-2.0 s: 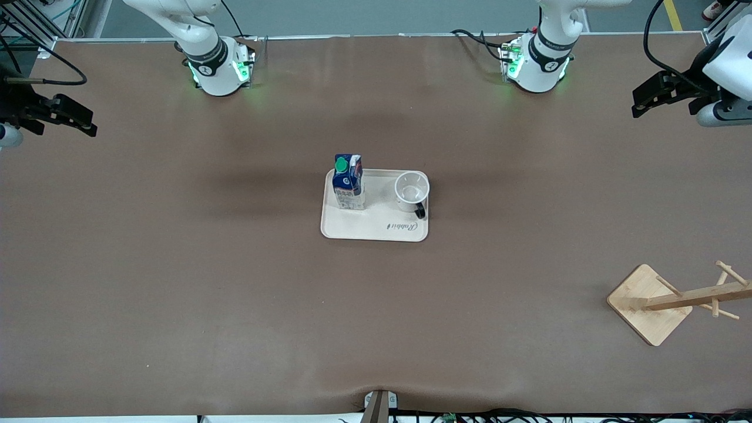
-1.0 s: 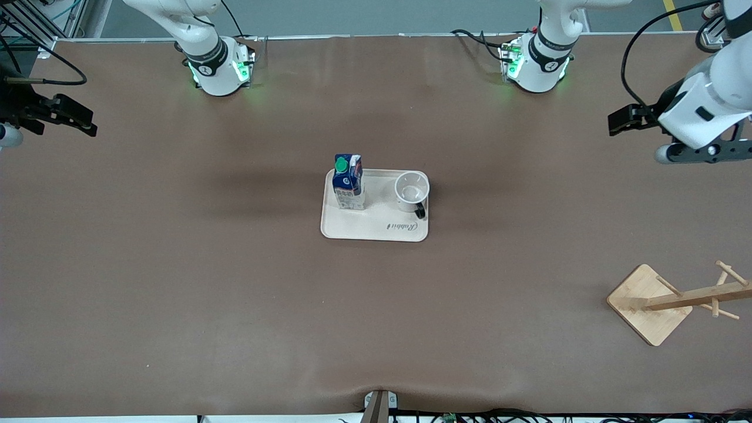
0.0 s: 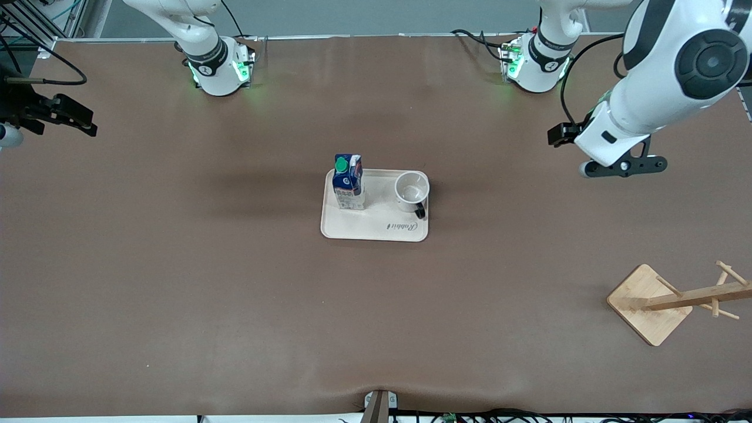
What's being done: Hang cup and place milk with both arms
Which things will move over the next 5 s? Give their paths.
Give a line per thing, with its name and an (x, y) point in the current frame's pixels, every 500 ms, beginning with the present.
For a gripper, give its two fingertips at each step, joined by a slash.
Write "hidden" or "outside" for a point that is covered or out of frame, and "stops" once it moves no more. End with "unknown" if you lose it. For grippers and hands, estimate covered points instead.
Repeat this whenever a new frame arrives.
white smiley mug: (411, 192) (411, 192) (411, 192) (411, 192) (411, 192) (411, 192) (411, 192) (409, 194) (415, 201) (433, 204) (461, 204)
robot's left gripper: (557, 143)/(601, 139) (529, 153)/(570, 147) (499, 163)/(536, 154) (462, 173)/(496, 161) (431, 178)/(462, 165) (415, 177)/(443, 166) (411, 184)/(433, 175) (420, 185)/(423, 184) (430, 196)/(432, 195) (443, 194)/(445, 193) (465, 195)/(467, 194)
robot's right gripper: (44, 130)/(93, 132) (44, 130)/(93, 131) (44, 129)/(93, 131) (45, 129)/(93, 131) (44, 129)/(93, 131) (44, 129)/(93, 131) (45, 129)/(93, 131) (45, 129)/(93, 131) (55, 132)/(102, 132) (70, 141)/(114, 141) (90, 150)/(129, 150)

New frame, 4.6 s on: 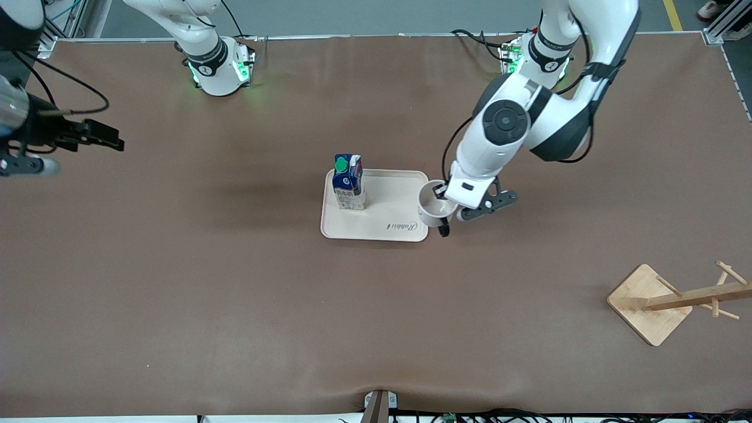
white smiley mug: (437, 204) (468, 203) (499, 202) (530, 201) (573, 199) (612, 201) (646, 206) (679, 213) (696, 231) (702, 242) (699, 245)
blue and white milk carton: (349, 182) (349, 182) (349, 182) (349, 182) (349, 182) (349, 182) (349, 182) (349, 182) (348, 181) (345, 183) (321, 186)
robot's left gripper: (451, 195)/(453, 194) (466, 195)/(469, 194) (485, 187)/(488, 186) (547, 193)/(550, 192) (603, 192)/(606, 191) (644, 192)/(647, 192) (683, 192)/(687, 192) (702, 208)/(705, 208) (720, 225)/(723, 225) (724, 237)/(728, 237) (720, 240)/(723, 240)
robot's right gripper: (78, 147)/(121, 146) (90, 149)/(129, 150) (100, 166)/(139, 165) (194, 184)/(231, 182) (254, 174)/(290, 176) (299, 165)/(334, 169) (317, 165)/(351, 170) (318, 165)/(352, 170) (325, 160)/(359, 164) (337, 165)/(360, 168) (307, 164)/(326, 169)

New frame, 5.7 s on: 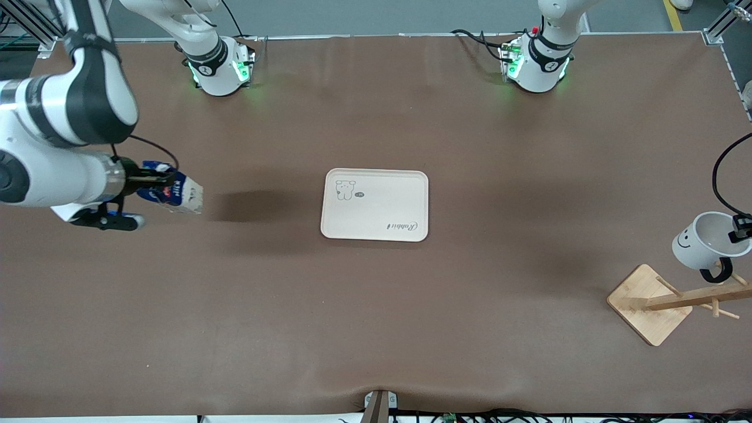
white smiley mug: (711, 243) (708, 255) (705, 267) (702, 278) (703, 280) (705, 271) (704, 274) (703, 279) (703, 281) (704, 275) (705, 269)
robot's left gripper: (734, 238)/(737, 238) (736, 245)/(740, 245) (727, 251)/(751, 251) (722, 252)/outside (730, 227)/outside (731, 206)/outside (723, 189)/outside (730, 160)/outside (691, 153)/(745, 153) (660, 136)/(712, 134) (651, 131)/(702, 130)
robot's right gripper: (149, 175)/(169, 177) (141, 184)/(158, 185) (141, 180)/(157, 181) (135, 179)/(163, 180) (130, 179)/(162, 180) (74, 188)/(117, 185) (71, 142)/(121, 147) (91, 129)/(138, 131) (81, 130)/(128, 126) (77, 135)/(125, 129) (71, 135)/(120, 130)

